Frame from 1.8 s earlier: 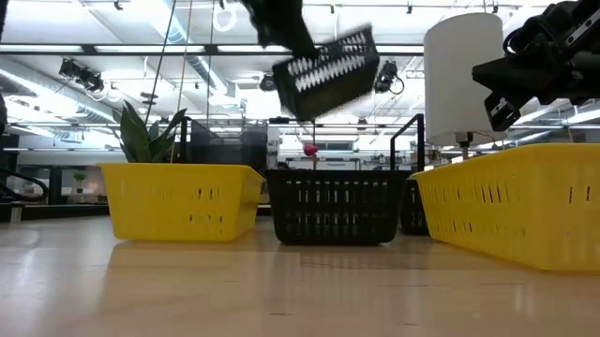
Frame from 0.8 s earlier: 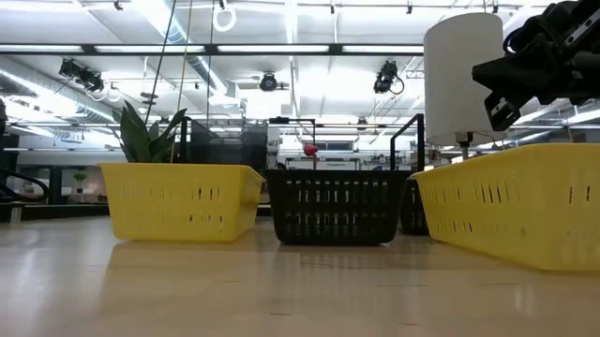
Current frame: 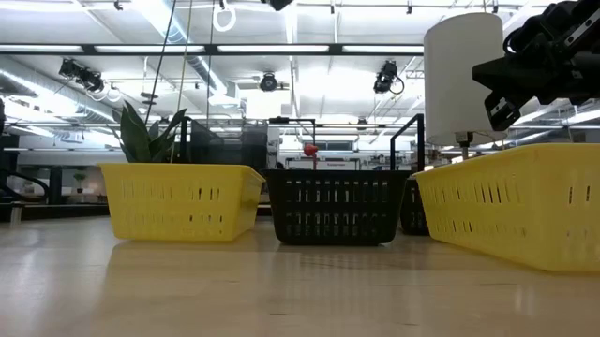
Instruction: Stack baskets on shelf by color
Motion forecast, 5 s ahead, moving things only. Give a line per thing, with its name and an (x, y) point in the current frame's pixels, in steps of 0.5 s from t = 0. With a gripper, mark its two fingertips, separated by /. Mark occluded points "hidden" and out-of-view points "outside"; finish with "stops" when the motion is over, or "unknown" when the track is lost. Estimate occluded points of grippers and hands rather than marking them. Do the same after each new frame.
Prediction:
black slotted basket: (279, 2) (315, 6) (345, 26) (345, 71) (344, 112) (339, 136) (334, 160) (332, 184) (337, 196) stops
robot's left gripper: outside outside (293, 20)/(292, 20) (297, 71)/(295, 71) (285, 105)/(283, 105) (278, 128)/(277, 129) (280, 128)/(279, 129) (274, 150)/(272, 150) (281, 147)/(262, 152) (340, 109)/(330, 114) (395, 74)/(397, 71)

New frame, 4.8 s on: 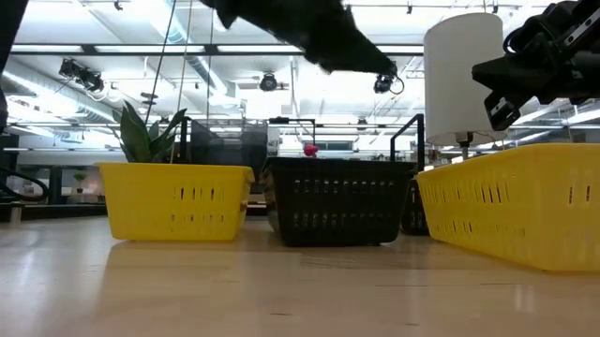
black slotted basket: (337, 196) (337, 196) (337, 196) (329, 196) (317, 196) (316, 196) (316, 196) (318, 196) (324, 197) stops
black slotted basket: (337, 208) (337, 208) (337, 208) (329, 208) (316, 208) (315, 208) (315, 208) (317, 208) (324, 208) stops
black slotted basket: (432, 205) (432, 205) (432, 205) (424, 205) (413, 152) (373, 92) (330, 86) (306, 99) (338, 136) (331, 167) (326, 186)
robot's left gripper: (388, 69)/(389, 67) (407, 103)/(408, 102) (380, 184)/(408, 171) (380, 198)/(390, 195) (396, 153)/(397, 152) (350, 89)/(351, 88) (302, 70)/(304, 70) (233, 92)/(236, 91) (264, 122)/(274, 120) (236, 97)/(278, 90) (325, 63)/(352, 36)

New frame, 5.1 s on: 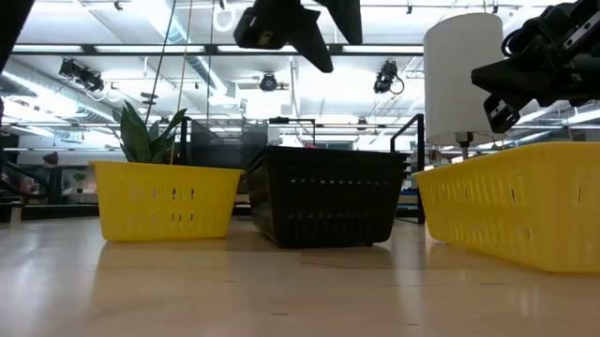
black slotted basket: (324, 197) (324, 197) (324, 197) (324, 189) (341, 129) (338, 135) (303, 169) stops
black slotted basket: (324, 208) (324, 208) (324, 208) (324, 200) (340, 140) (337, 141) (302, 174) stops
black slotted basket: (326, 186) (326, 186) (326, 186) (326, 178) (342, 118) (339, 128) (304, 165) (301, 168) stops
robot's left gripper: (327, 70)/(354, 44) (341, 105)/(385, 74) (336, 182)/(373, 179) (328, 215)/(339, 218) (348, 125)/(349, 125) (344, 130)/(344, 130) (301, 173)/(301, 173) (295, 173)/(295, 173) (304, 136)/(307, 131) (379, 59)/(383, 51) (376, 41)/(377, 39)
robot's right gripper: (470, 76)/(468, 78) (470, 76)/(469, 78) (470, 76)/(468, 78) (470, 76)/(468, 78) (470, 76)/(468, 78) (470, 76)/(468, 78) (470, 76)/(468, 78) (470, 76)/(469, 78) (470, 76)/(468, 78) (470, 75)/(469, 78) (453, 49)/(452, 52)

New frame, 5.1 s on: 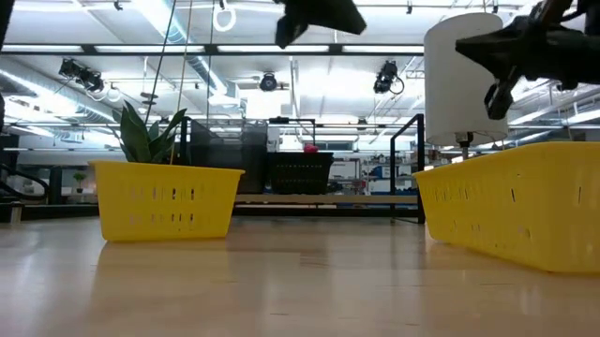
robot's left gripper: (365, 30)/(365, 29) outside outside (176, 30)/(176, 30) (155, 45)/(155, 45) (148, 57)/(148, 56) (148, 68)/(147, 64) (134, 78)/(133, 75) stops
robot's right gripper: (453, 44)/(452, 47) (444, 42)/(443, 45) (437, 51)/(437, 54) outside (385, 27)/(385, 30) (388, 34)/(388, 38) (405, 44)/(405, 47) (460, 81)/(455, 91) (556, 113)/(540, 132) outside outside

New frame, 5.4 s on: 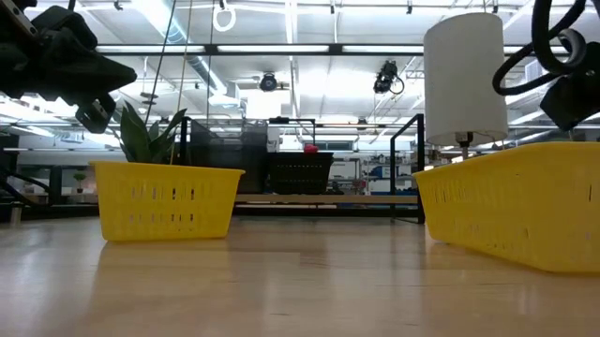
yellow slotted basket: hidden hidden hidden hidden (587, 66) (559, 32) (508, 24) (538, 78) (539, 119) (537, 162) (525, 173)
robot's right gripper: outside outside outside outside outside (538, 58)/(538, 58) (467, 62)/(467, 63) (486, 120)/(485, 121) (480, 152)/(479, 152) (479, 182)/(473, 184) (479, 162)/(466, 174)

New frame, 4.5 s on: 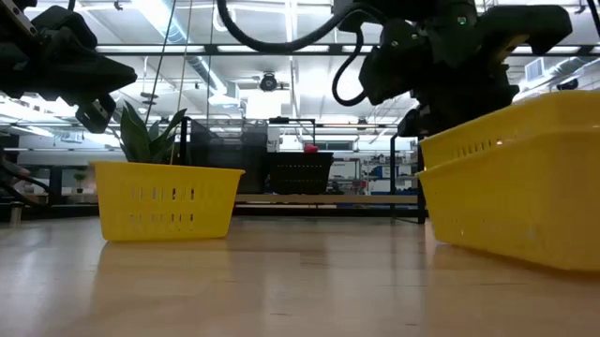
yellow slotted basket: (166, 200) (166, 200) (166, 200) (166, 200) (166, 200) (166, 200) (170, 200) (183, 201) (200, 201) (212, 147) (305, 61)
yellow slotted basket: (536, 203) (525, 204) (513, 205) stops
yellow slotted basket: (538, 161) (526, 172) (513, 183) (508, 187) stops
robot's right gripper: (479, 181)/(474, 183) (484, 167)/(470, 178) (339, 63)/(337, 84) (213, 3)/(219, 35) (125, 72)/(136, 91) (152, 120)/(157, 131) (194, 178)/(191, 181) (208, 191)/(206, 191) (232, 199)/(231, 199) (238, 123)/(238, 123) (333, 17)/(333, 17)

